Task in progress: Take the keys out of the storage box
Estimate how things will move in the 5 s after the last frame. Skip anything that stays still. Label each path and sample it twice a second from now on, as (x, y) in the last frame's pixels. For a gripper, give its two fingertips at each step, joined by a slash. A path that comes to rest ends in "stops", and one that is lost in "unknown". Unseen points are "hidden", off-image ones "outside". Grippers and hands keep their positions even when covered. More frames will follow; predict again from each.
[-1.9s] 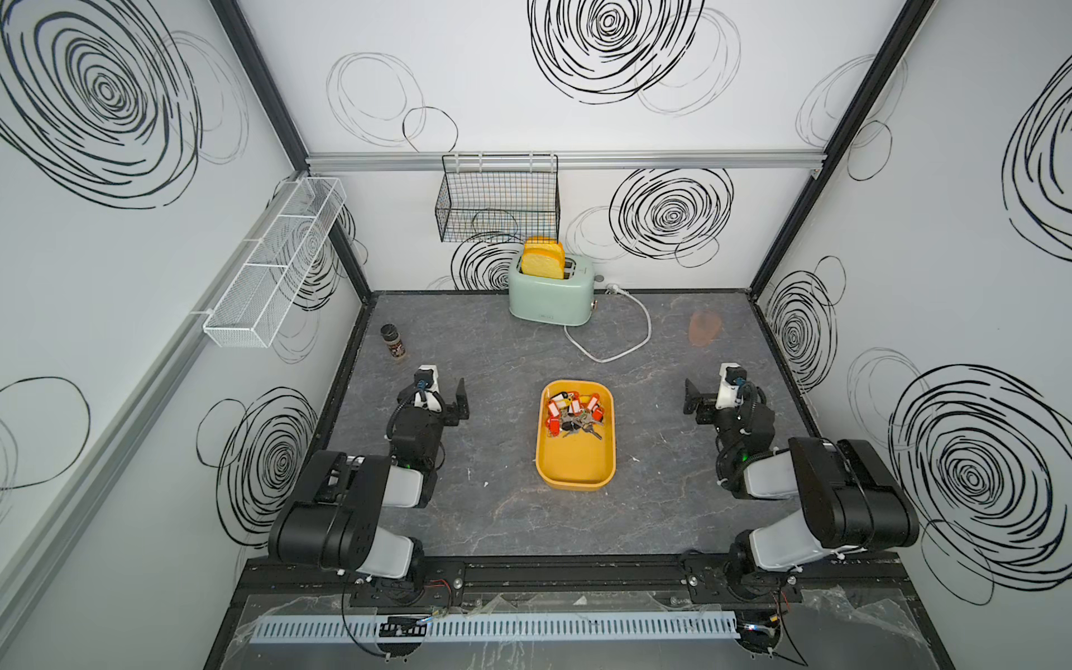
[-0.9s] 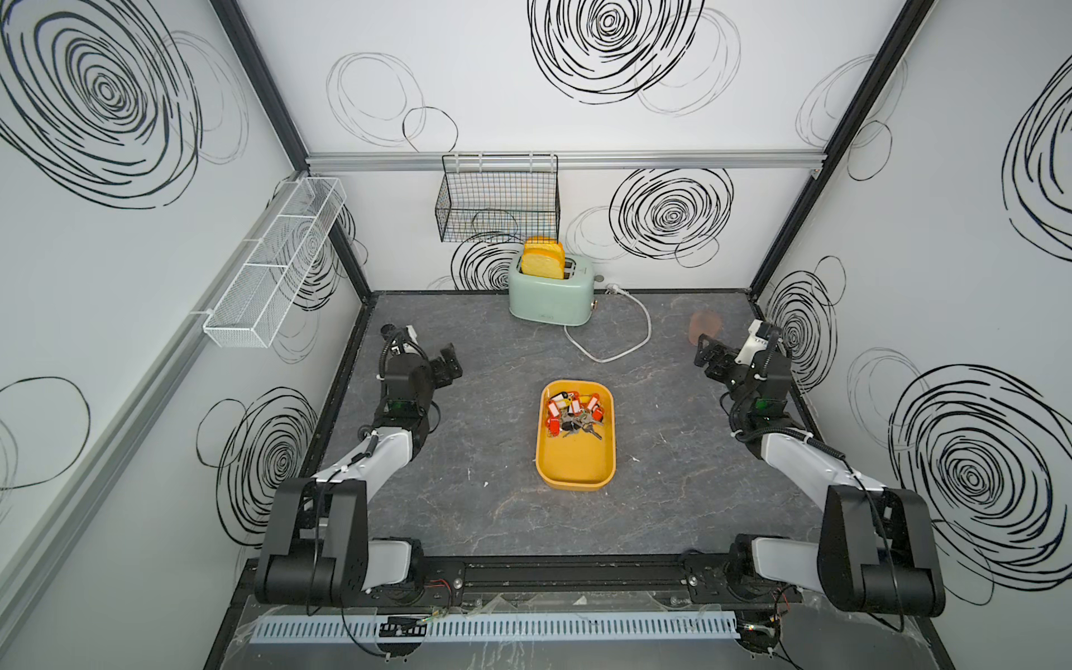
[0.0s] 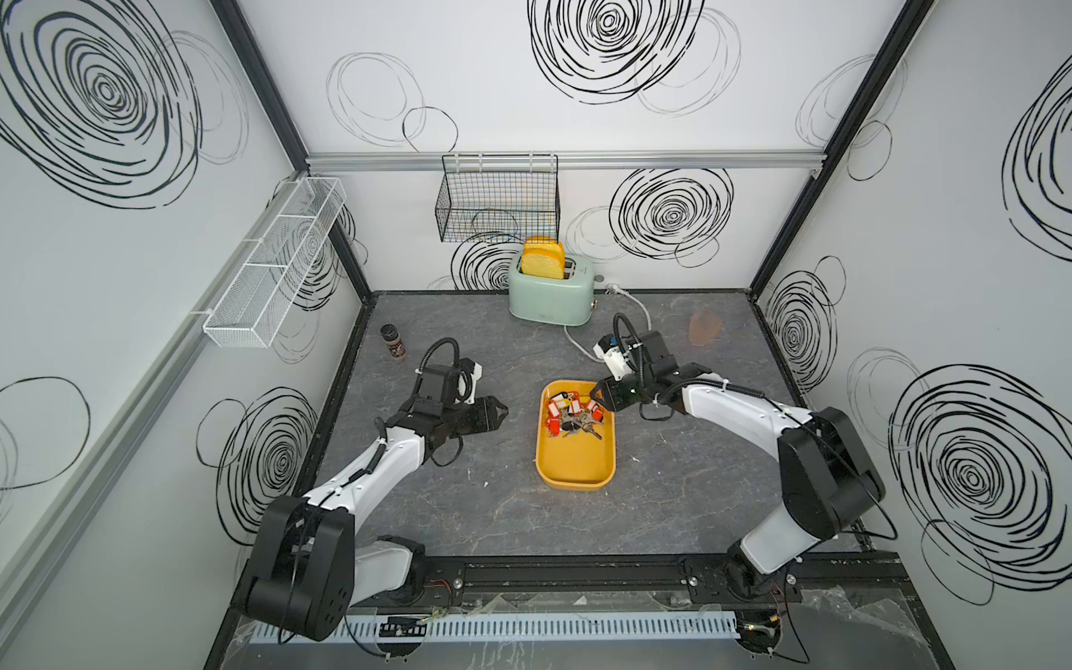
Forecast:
key with red tag: (591, 405) hidden hidden hidden hidden hidden (590, 375) (628, 362) hidden hidden (645, 409)
right gripper: (591, 394)/(600, 405) (581, 404)/(590, 415) (576, 407)/(584, 418) (573, 413)/(578, 421) (575, 414)/(578, 419) (579, 406)/(582, 411) (586, 388)/(590, 393) (626, 369)/(629, 374) (645, 376)/(647, 381) (644, 395)/(646, 401) (636, 391)/(643, 403)

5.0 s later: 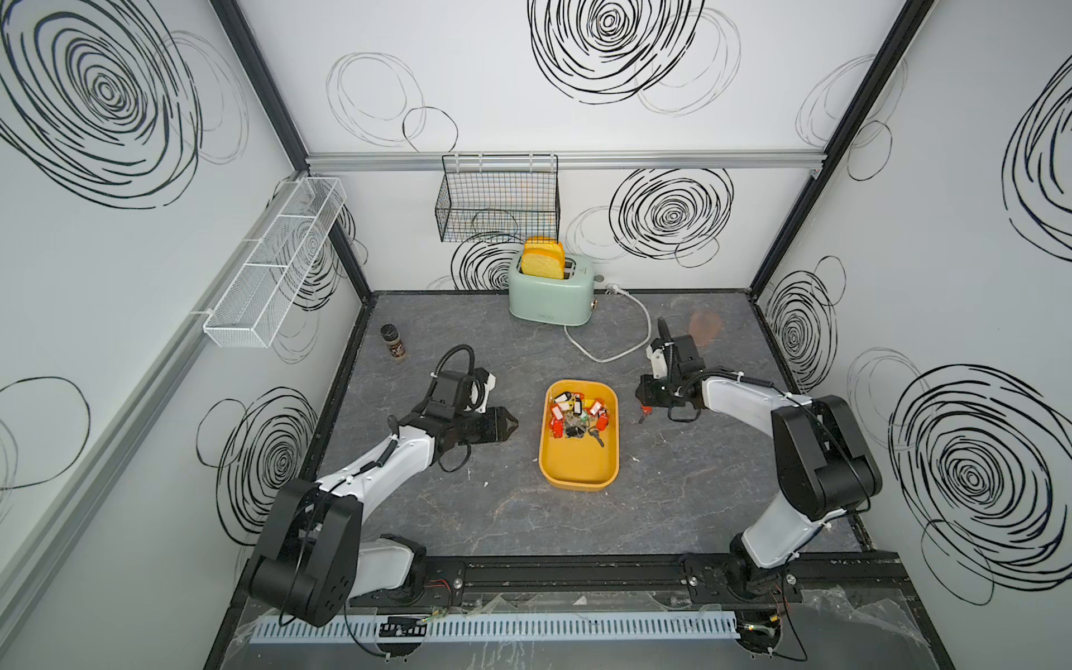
left gripper: (518, 420)/(514, 427) (518, 420)/(514, 427) (522, 417)/(519, 424) (524, 420)/(521, 427) (524, 420)/(521, 427) (524, 420)/(521, 427) (524, 420)/(521, 427) (524, 420)/(521, 427) (528, 419)/(525, 426) (534, 417)/(531, 423) (540, 415)/(537, 422)
right gripper: (637, 392)/(643, 404) (632, 379)/(638, 392) (595, 391)/(604, 405) (574, 412)/(583, 426) (570, 419)/(578, 429) (568, 424)/(574, 431) (566, 425)/(570, 430) (568, 412)/(572, 417) (583, 392)/(586, 397) (612, 375)/(613, 380) (653, 378)/(655, 383)

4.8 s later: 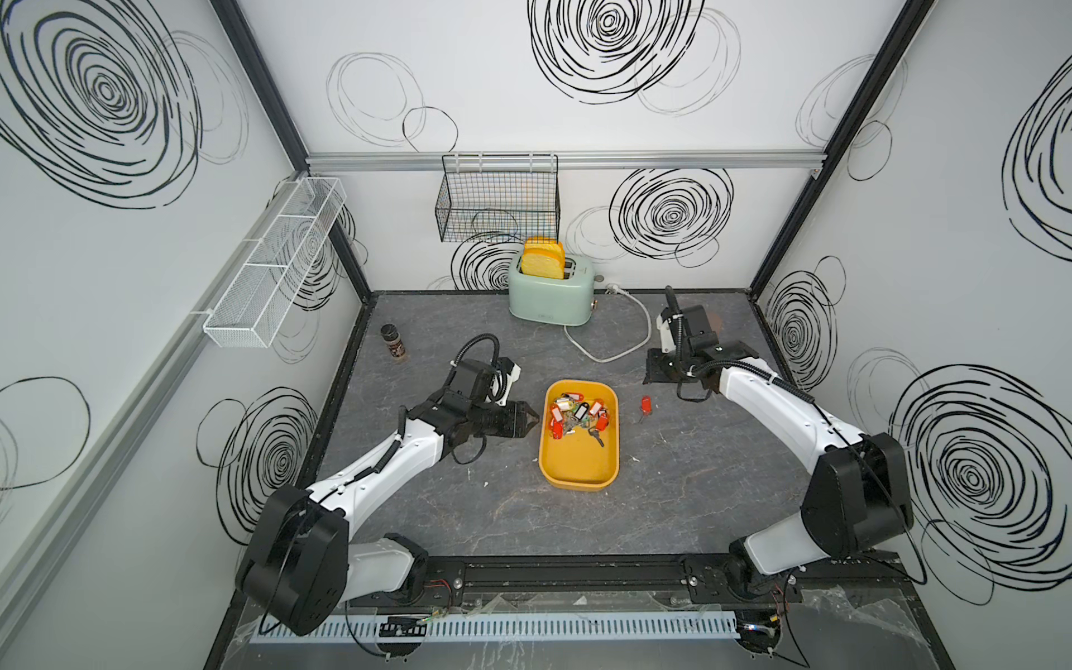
right gripper: (647, 374)/(648, 379) (667, 388)/(669, 393) (665, 394)/(667, 399) (660, 395)/(665, 405) (663, 392)/(668, 404) (653, 385)/(658, 398) (621, 387)/(628, 400) (593, 396)/(601, 410) (583, 402)/(592, 416) (580, 408)/(587, 420) (578, 414)/(583, 422)

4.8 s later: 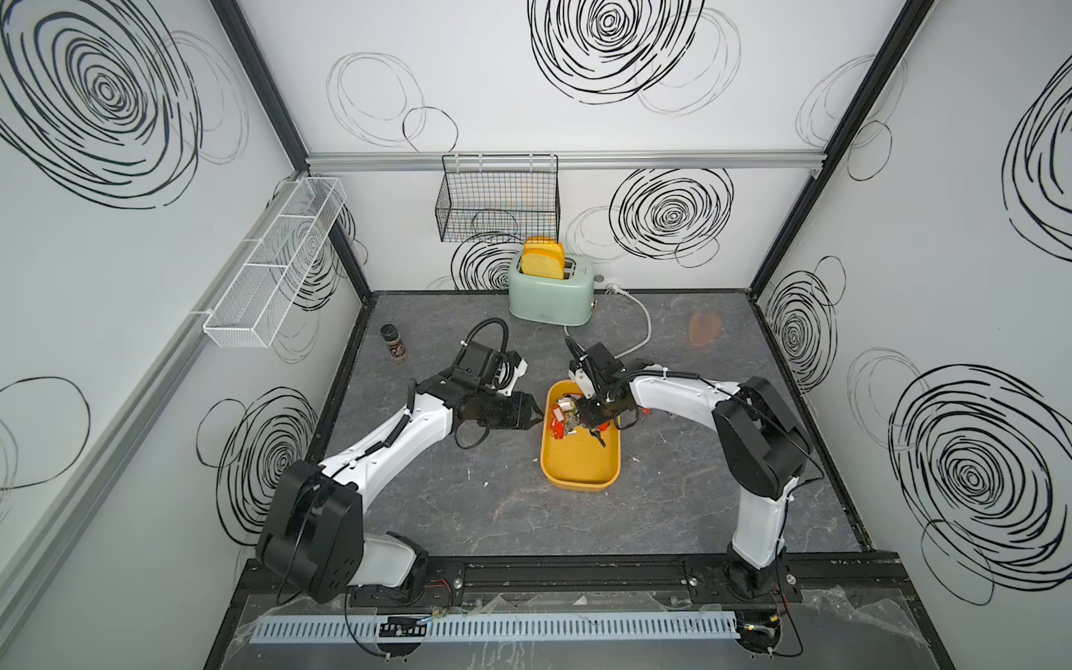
key with green tag: hidden hidden hidden hidden hidden (682, 384) hidden (703, 409) stops
left gripper: (544, 412)/(541, 420) (542, 411)/(538, 419) (541, 410)/(538, 419) (543, 410)/(539, 417) (547, 409)/(544, 417) (563, 414)/(559, 423) stops
right gripper: (578, 412)/(585, 422) (578, 416)/(582, 422) (578, 411)/(581, 417) (580, 395)/(583, 400) (615, 373)/(618, 378) (661, 371)/(663, 376) (691, 382)/(692, 387) (697, 394)/(700, 399) (696, 393)/(701, 402) (691, 385)/(698, 396) (664, 379)/(671, 392)

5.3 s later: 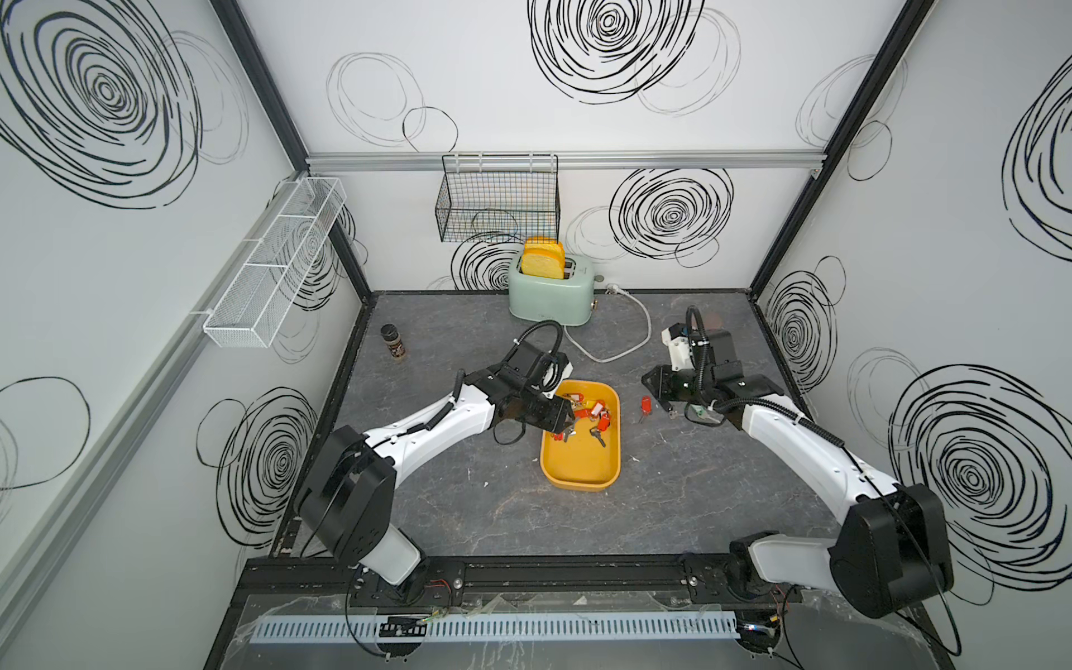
left gripper: (576, 417)/(569, 429) (605, 425)/(595, 441) (612, 428)/(600, 442) (613, 432)/(605, 443) (611, 433)/(606, 440) (598, 427)/(593, 434) (568, 416)/(563, 422) (537, 404)/(534, 409) (522, 397)/(518, 403) (529, 397)/(524, 407) (536, 397)/(530, 411)
right gripper: (641, 379)/(650, 394) (647, 392)/(655, 407) (649, 396)/(658, 410) (650, 397)/(658, 410) (650, 397)/(658, 410) (647, 397)/(655, 410) (640, 397)/(648, 410) (632, 397)/(641, 410) stops

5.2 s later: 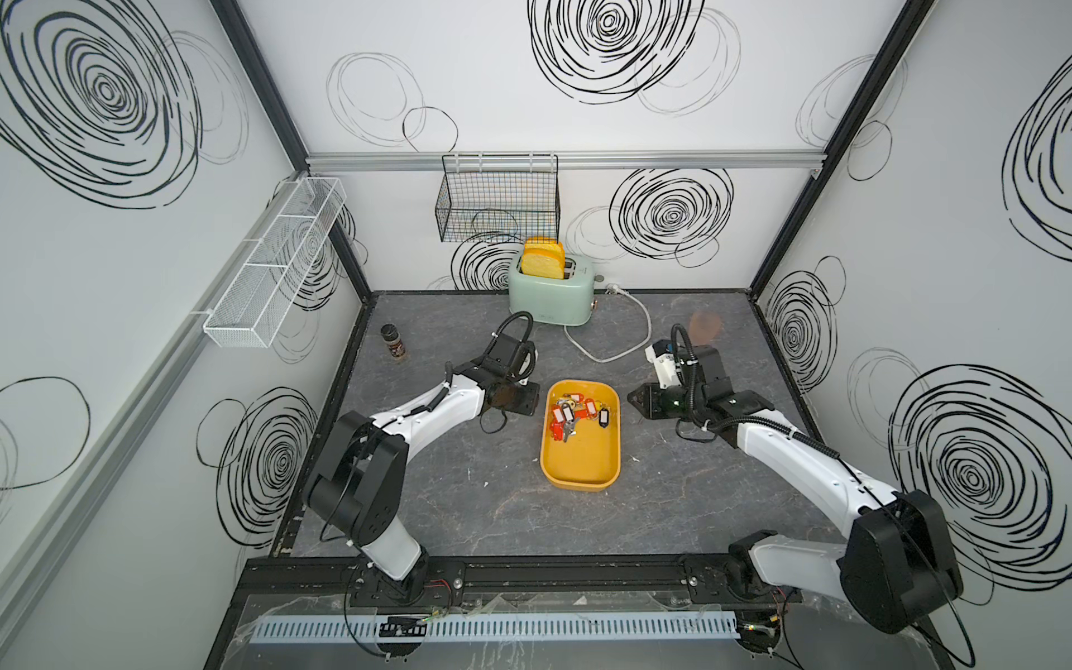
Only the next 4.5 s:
key with red and white tag: (590, 407) (590, 407) hidden hidden hidden hidden hidden hidden (491, 399) (476, 409)
left gripper: (539, 397)/(533, 412) (583, 410)/(573, 425) (601, 413)/(591, 427) (604, 415)/(594, 427) (601, 412)/(594, 422) (597, 408)/(592, 415) (582, 401)/(579, 406) (541, 391)/(538, 396) (499, 385)/(496, 390) (483, 392)/(480, 397)

